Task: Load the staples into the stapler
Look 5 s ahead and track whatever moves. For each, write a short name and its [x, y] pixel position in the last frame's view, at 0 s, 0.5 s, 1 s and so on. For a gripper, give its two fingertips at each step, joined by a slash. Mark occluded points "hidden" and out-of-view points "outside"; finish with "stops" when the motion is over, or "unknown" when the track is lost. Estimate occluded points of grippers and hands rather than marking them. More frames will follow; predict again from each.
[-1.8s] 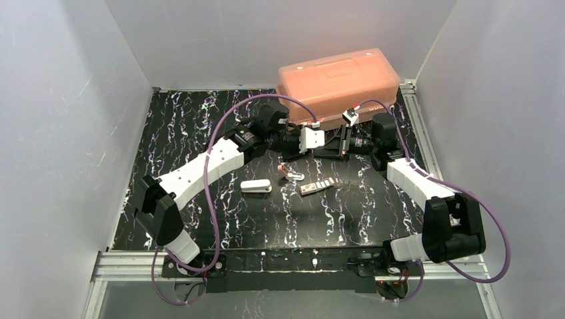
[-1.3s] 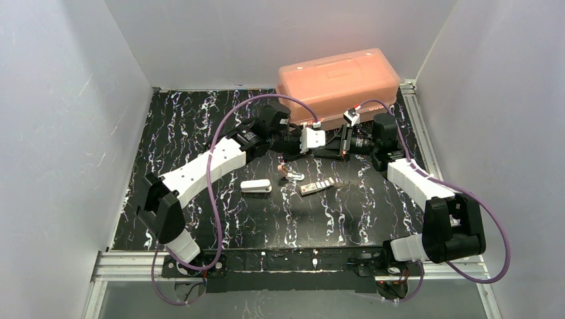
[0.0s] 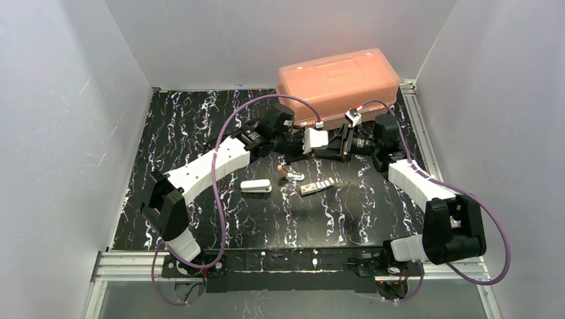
robot's left gripper: [312, 157]/[312, 158] [309, 163]/[309, 164] [311, 185]/[311, 185] [318, 185]/[319, 185] [321, 183]/[321, 183] [320, 184]/[320, 184] [320, 183]/[320, 183] [320, 184]/[320, 184] [319, 184]/[320, 184] [306, 172]/[308, 175] [260, 138]/[274, 146]
robot's right gripper: [315, 151]/[317, 154] [323, 148]/[327, 144] [334, 168]/[335, 152] [330, 179]/[327, 162] [323, 180]/[320, 168] [322, 178]/[320, 167] [323, 177]/[321, 169] [322, 177]/[321, 172] [323, 178]/[322, 174] [322, 181]/[322, 177] [309, 178]/[310, 175]

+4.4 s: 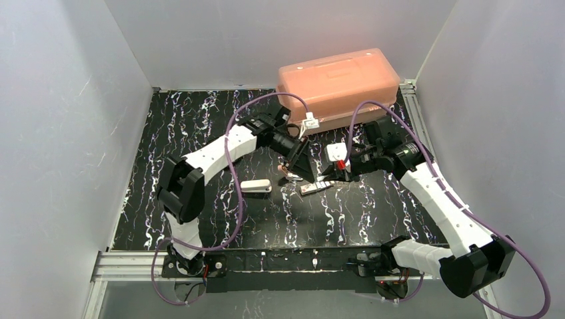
robot's left gripper: [313, 179]/[314, 180] [268, 141]/[279, 149] [241, 131]/[259, 140] [238, 134]/[256, 143] stops
robot's right gripper: [323, 180]/[322, 176] [313, 180]/[313, 177] [301, 177]/[302, 174] [297, 172]/[298, 169] stops

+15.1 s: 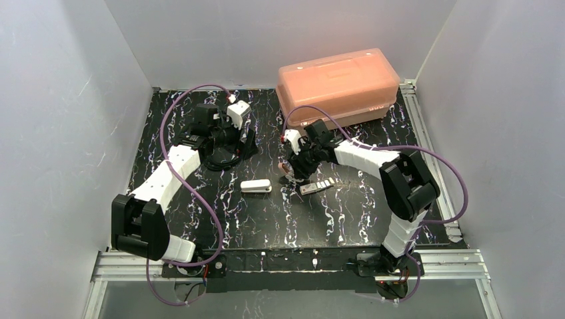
white stapler: [256, 186] [256, 186] [256, 186] [256, 186] [258, 187] [261, 186] [267, 181] stops
robot's left gripper: [242, 139]/[259, 150] [252, 150]/[262, 166] [260, 161]/[263, 178] [265, 181]/[265, 195] [264, 184]/[265, 189] [268, 183]/[269, 188] [275, 176]/[275, 181] [278, 181]/[278, 186] [279, 182]/[279, 187] [279, 181]/[279, 186] [277, 174]/[277, 179]
robot's right gripper: [295, 177]/[301, 169] [298, 178]/[303, 170] [299, 177]/[304, 169] [300, 173]/[305, 165] [297, 176]/[301, 168] [286, 191]/[288, 178] [282, 194]/[284, 177] [280, 194]/[282, 179] [279, 194]/[281, 180] [279, 193]/[280, 185] [281, 188]/[282, 180]

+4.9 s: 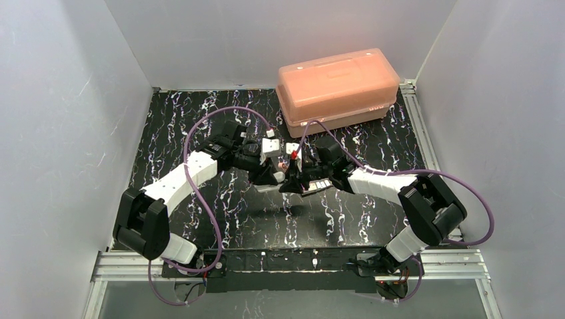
white stapler: [269, 182] [271, 182] [274, 183] [275, 184] [276, 184] [279, 184] [283, 182] stops
robot's left gripper: [278, 178]/[278, 183] [275, 170]/[276, 175] [271, 172]/[271, 178] [268, 177]/[268, 183] [267, 177]/[267, 183] [275, 177]/[275, 183] [285, 179]/[285, 185] [277, 167]/[279, 189] [275, 176]/[275, 195] [278, 182]/[278, 190] [277, 184]/[277, 189]
robot's right gripper: [280, 189]/[280, 181] [284, 189]/[285, 181] [288, 188]/[288, 180] [290, 190]/[290, 182] [290, 191]/[290, 182] [289, 192]/[290, 184] [288, 192]/[289, 184] [288, 189]/[289, 181] [288, 189]/[289, 181] [288, 188]/[290, 181] [287, 188]/[291, 172]

